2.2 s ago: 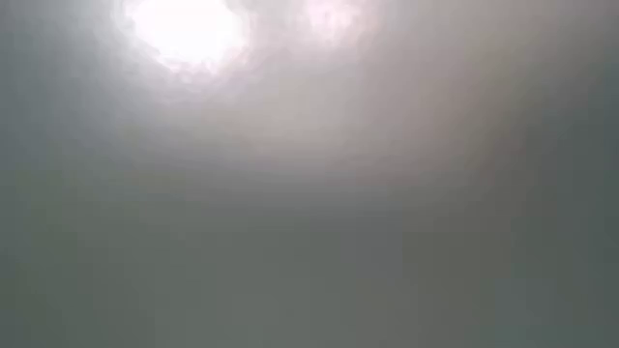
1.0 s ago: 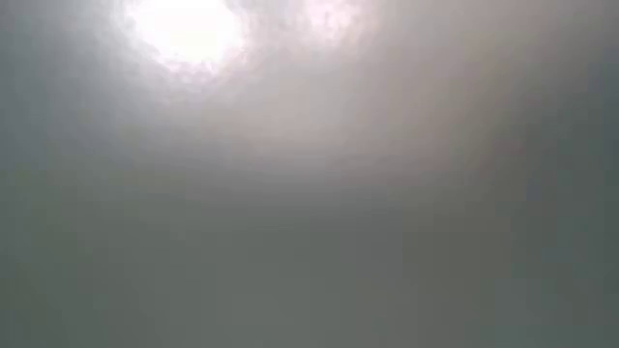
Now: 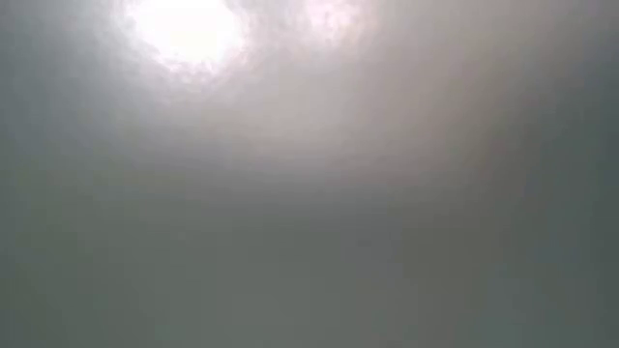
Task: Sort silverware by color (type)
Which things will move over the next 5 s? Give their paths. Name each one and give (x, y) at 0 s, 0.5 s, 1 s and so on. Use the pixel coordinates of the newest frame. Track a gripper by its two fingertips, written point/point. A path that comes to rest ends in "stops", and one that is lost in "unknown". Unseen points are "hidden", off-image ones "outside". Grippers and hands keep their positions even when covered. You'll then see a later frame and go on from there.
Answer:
robot's right gripper: (451, 171)/(453, 174) (451, 171)/(453, 174) (451, 171)/(453, 174) (451, 170)/(453, 173) (451, 169)/(453, 173) (441, 140)/(444, 145) (444, 143)/(448, 146) (415, 173)/(417, 173) (362, 190)/(365, 190) (335, 208)/(340, 208) (317, 214)/(321, 214)

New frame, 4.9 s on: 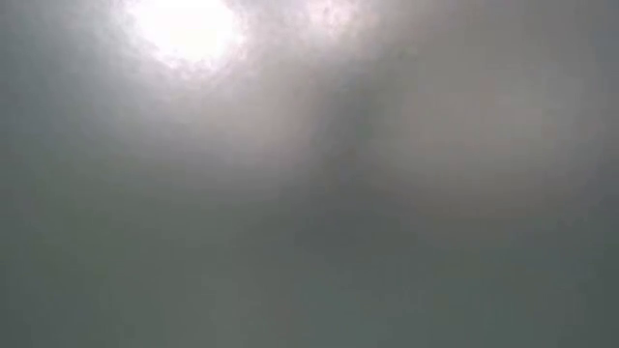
robot's right gripper: (317, 210)/(322, 210) (317, 224)/(321, 223) (321, 219)/(322, 219) (317, 214)/(323, 213) (318, 212)/(324, 211) (329, 232)/(331, 231) (338, 199)/(338, 199) (358, 164)/(359, 164) (443, 159)/(443, 159) (466, 174)/(467, 173) (463, 182)/(469, 178)

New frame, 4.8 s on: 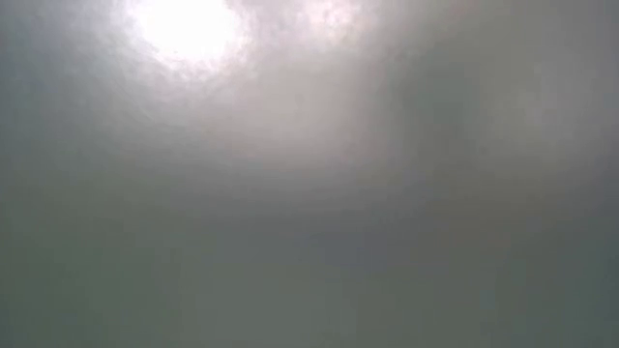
robot's right gripper: (464, 176)/(468, 171) (461, 172)/(465, 169) (588, 163)/(589, 160) outside outside outside outside outside outside outside outside

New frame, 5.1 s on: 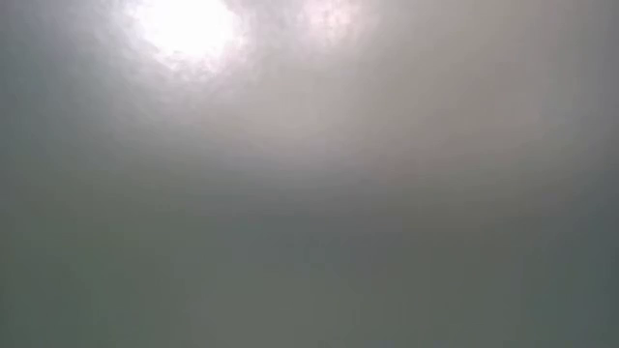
robot's left gripper: (94, 78)/(109, 65) (94, 78)/(109, 65) (94, 78)/(109, 65) (137, 46)/(141, 26) (191, 55)/(188, 33) (224, 89)/(220, 66) (283, 73)/(284, 52) (306, 61)/(308, 39) (300, 65)/(305, 45) (303, 57)/(303, 56) (302, 51)/(302, 51)
robot's right gripper: outside outside outside outside (601, 211)/(595, 209) (541, 175)/(538, 175) (406, 98)/(409, 99) (345, 108)/(350, 107) (316, 100)/(322, 98) (319, 99)/(324, 97) (319, 89)/(332, 85)

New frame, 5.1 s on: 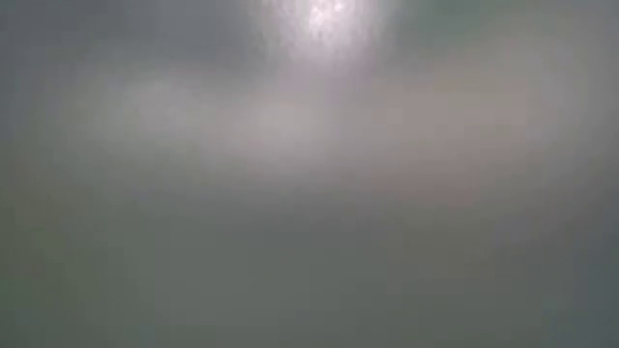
robot's left gripper: (301, 42)/(301, 42) outside outside outside outside outside outside outside outside outside outside
robot's right gripper: (333, 82)/(345, 80) (419, 85)/(423, 91) (581, 172)/(578, 178) outside outside outside outside outside outside (562, 149)/(561, 150) (430, 111)/(429, 114)

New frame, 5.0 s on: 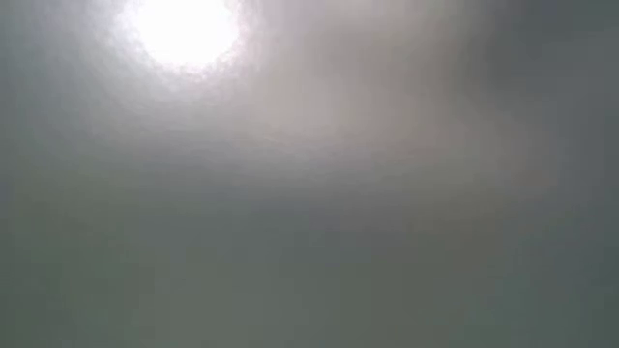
robot's right gripper: (430, 111)/(429, 114) (469, 96)/(459, 122) outside outside outside outside (398, 44)/(399, 44) (299, 31)/(301, 30) (296, 28)/(300, 28) (340, 43)/(348, 37) (385, 107)/(389, 105)

